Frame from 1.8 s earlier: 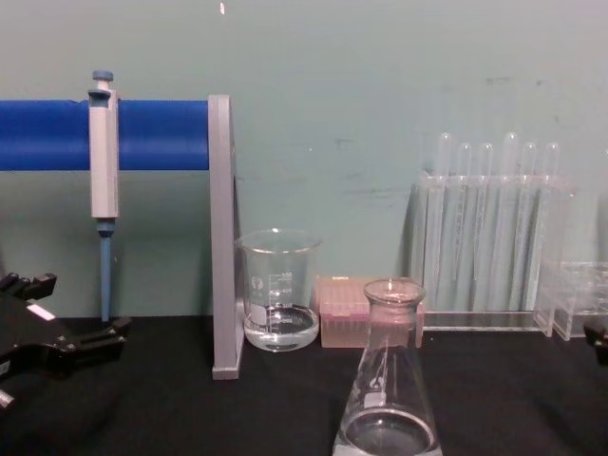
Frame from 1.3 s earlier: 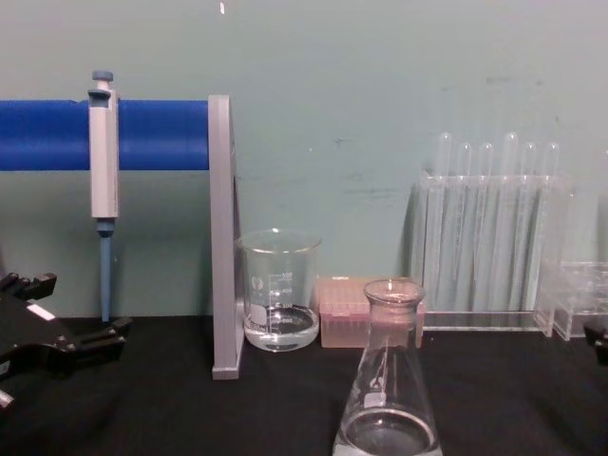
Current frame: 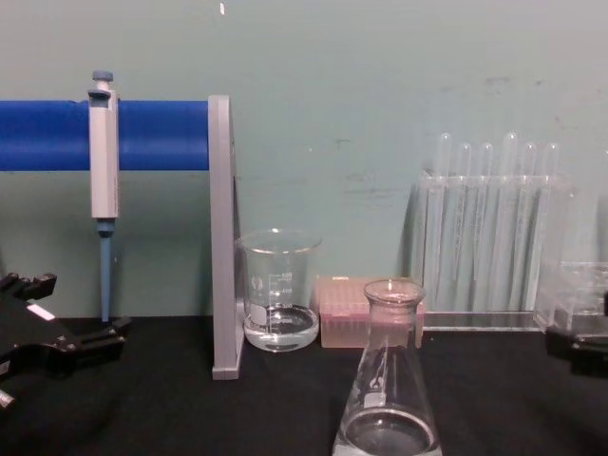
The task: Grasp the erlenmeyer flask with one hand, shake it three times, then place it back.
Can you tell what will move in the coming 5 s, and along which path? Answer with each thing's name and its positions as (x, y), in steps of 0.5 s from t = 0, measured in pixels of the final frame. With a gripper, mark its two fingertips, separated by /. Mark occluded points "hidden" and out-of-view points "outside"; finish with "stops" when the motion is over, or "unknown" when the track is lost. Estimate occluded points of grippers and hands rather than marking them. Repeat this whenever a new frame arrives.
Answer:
glass erlenmeyer flask: (389, 380) (389, 380) (389, 380) (389, 380) (389, 380) (389, 380) (389, 380) (389, 380) (394, 366) (405, 333) (416, 299)
robot's right gripper: (553, 336)/outside (492, 354)/(546, 316) (430, 353)/(483, 315) (386, 345)/(440, 307) (356, 337)/(411, 299) (336, 332)/(391, 295) (335, 333)/(390, 296) (338, 331)/(387, 298) (351, 321)/(376, 305) (354, 318)/(379, 302) (374, 244)/(402, 233)

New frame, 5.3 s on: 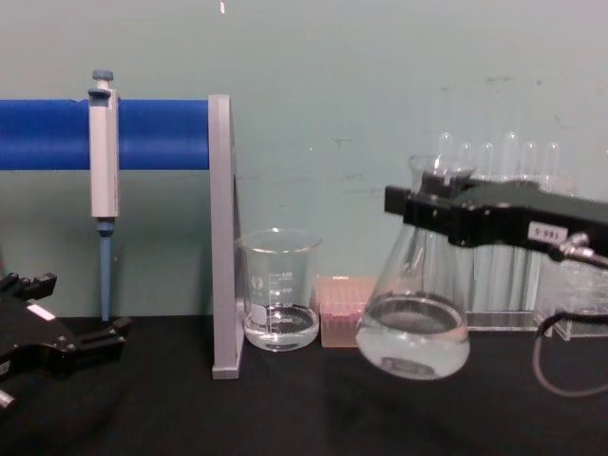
glass erlenmeyer flask: (423, 278) (436, 270) (444, 266) (432, 273) (397, 295) (364, 327) (354, 336) (375, 304) (428, 257) (459, 258) (490, 259)
robot's right gripper: (392, 196)/(420, 187) (409, 176)/(438, 167) (414, 181)/(444, 172) (409, 183)/(438, 174) (360, 194)/(386, 180) (319, 227)/(341, 206) (303, 244)/(323, 219) (330, 205)/(356, 188) (400, 172)/(431, 164) (449, 177)/(483, 170) (471, 180)/(505, 173)

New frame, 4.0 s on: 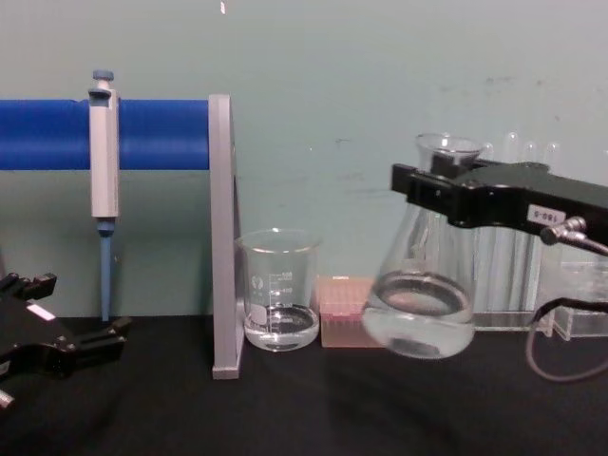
glass erlenmeyer flask: (428, 257) (459, 258) (490, 259) (461, 266) (417, 278) (372, 303) (351, 332) (345, 364) (358, 351) (381, 307) (408, 271)
robot's right gripper: (400, 172)/(431, 164) (449, 177)/(483, 170) (471, 180)/(505, 173) (443, 183)/(477, 175) (386, 187)/(417, 177) (336, 195)/(362, 181) (307, 226)/(328, 203) (297, 254)/(314, 224) (294, 260)/(312, 229) (322, 205)/(349, 187) (377, 180)/(408, 169)

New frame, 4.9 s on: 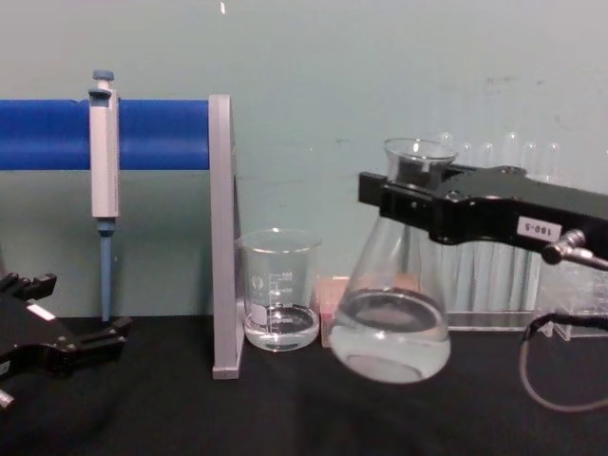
glass erlenmeyer flask: (400, 273) (442, 266) (485, 260) (493, 260) (477, 264) (453, 272) (418, 286) (395, 306) (380, 330) (368, 355) (364, 372)
robot's right gripper: (366, 182)/(397, 171) (427, 175)/(460, 168) (470, 180)/(505, 175) (484, 182)/(519, 178) (468, 184)/(503, 179) (425, 191)/(457, 184) (386, 198)/(415, 188) (363, 217)/(391, 204) (344, 248)/(371, 235) (332, 276)/(358, 262) (326, 298)/(352, 283)

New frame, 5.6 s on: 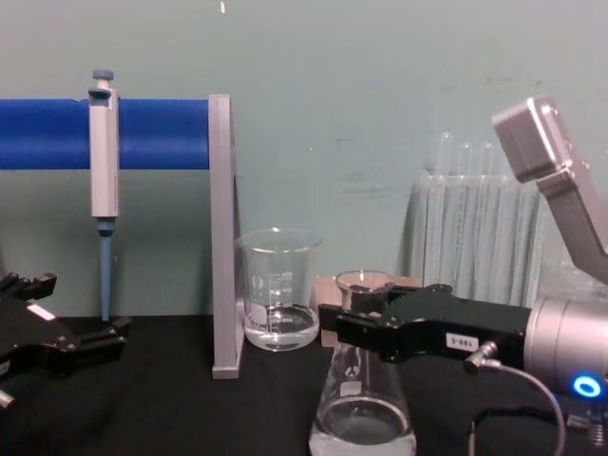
robot's right gripper: (325, 309)/(350, 294) (323, 310)/(352, 293) (312, 317)/(364, 286) (317, 320)/(371, 287) (359, 328)/(411, 291) (417, 322)/(468, 284) (473, 260)/(539, 240) (484, 271)/(556, 255) (483, 312)/(554, 290) (486, 326)/(556, 302) (485, 327)/(556, 302)

